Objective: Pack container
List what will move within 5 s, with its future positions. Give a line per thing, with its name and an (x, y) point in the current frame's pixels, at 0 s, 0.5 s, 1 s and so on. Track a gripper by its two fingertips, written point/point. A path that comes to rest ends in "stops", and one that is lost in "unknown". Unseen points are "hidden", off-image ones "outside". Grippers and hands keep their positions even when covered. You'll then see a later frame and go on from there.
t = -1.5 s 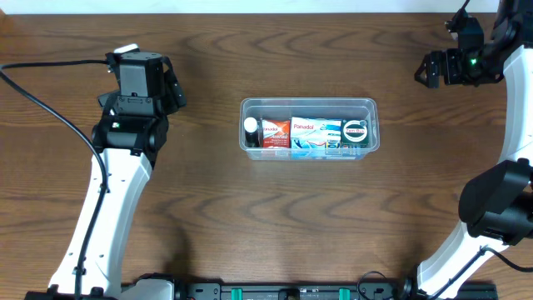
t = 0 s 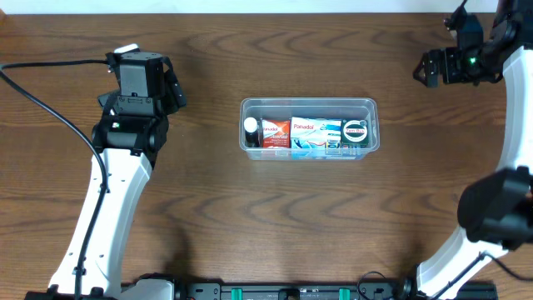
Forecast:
robot's left gripper: (118, 95)/(163, 80) (118, 95)/(163, 80) (118, 95)/(163, 80) (118, 95)/(163, 81) (118, 95)/(163, 81) (118, 95)/(163, 81) (118, 95)/(163, 81) (118, 95)/(163, 81) (118, 103)/(163, 89) (102, 151)/(151, 134) (113, 194)/(157, 176)
robot's right gripper: (415, 72)/(453, 69) (390, 112)/(450, 60) (411, 271)/(472, 223) (360, 203)/(403, 168) (366, 177)/(411, 158) (368, 177)/(413, 162) stops

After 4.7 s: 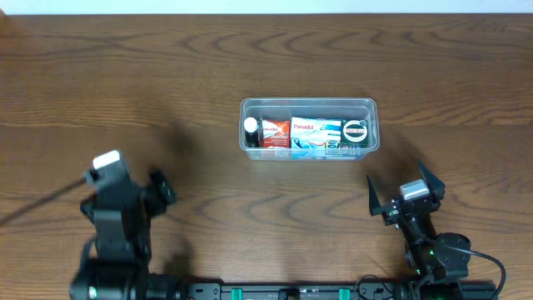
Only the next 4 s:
robot's left gripper: (107, 185)/(154, 168) (117, 181)/(159, 165) (134, 177)/(175, 168) (139, 175)/(184, 171) stops

